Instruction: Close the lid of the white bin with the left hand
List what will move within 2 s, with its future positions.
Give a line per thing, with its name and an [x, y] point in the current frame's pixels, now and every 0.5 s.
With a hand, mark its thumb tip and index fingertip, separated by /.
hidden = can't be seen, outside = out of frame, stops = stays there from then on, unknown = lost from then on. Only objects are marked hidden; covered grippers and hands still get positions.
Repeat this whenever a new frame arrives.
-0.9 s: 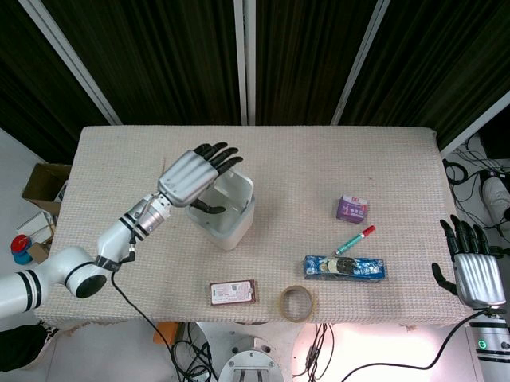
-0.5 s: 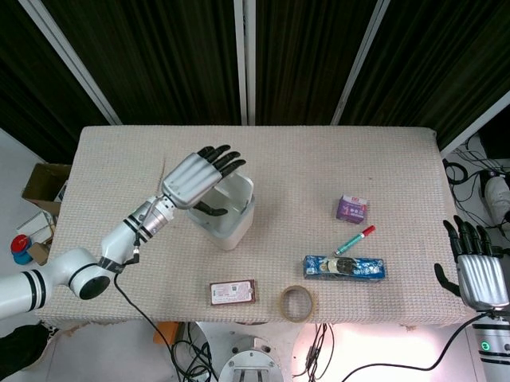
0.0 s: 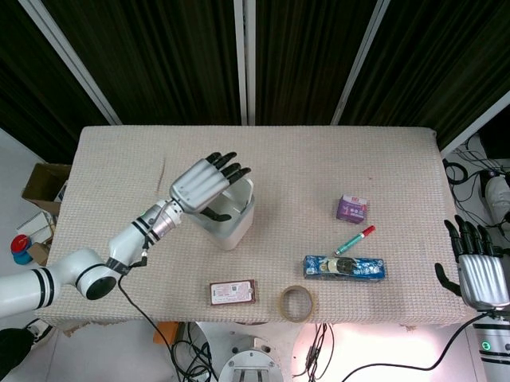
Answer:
white bin lid: [209, 185] [218, 197] [219, 204] stops
left robot hand: [230, 217]/[250, 169] [223, 239]/[240, 191] [215, 255]/[232, 208] [210, 254]/[223, 205] [182, 250]/[186, 195]

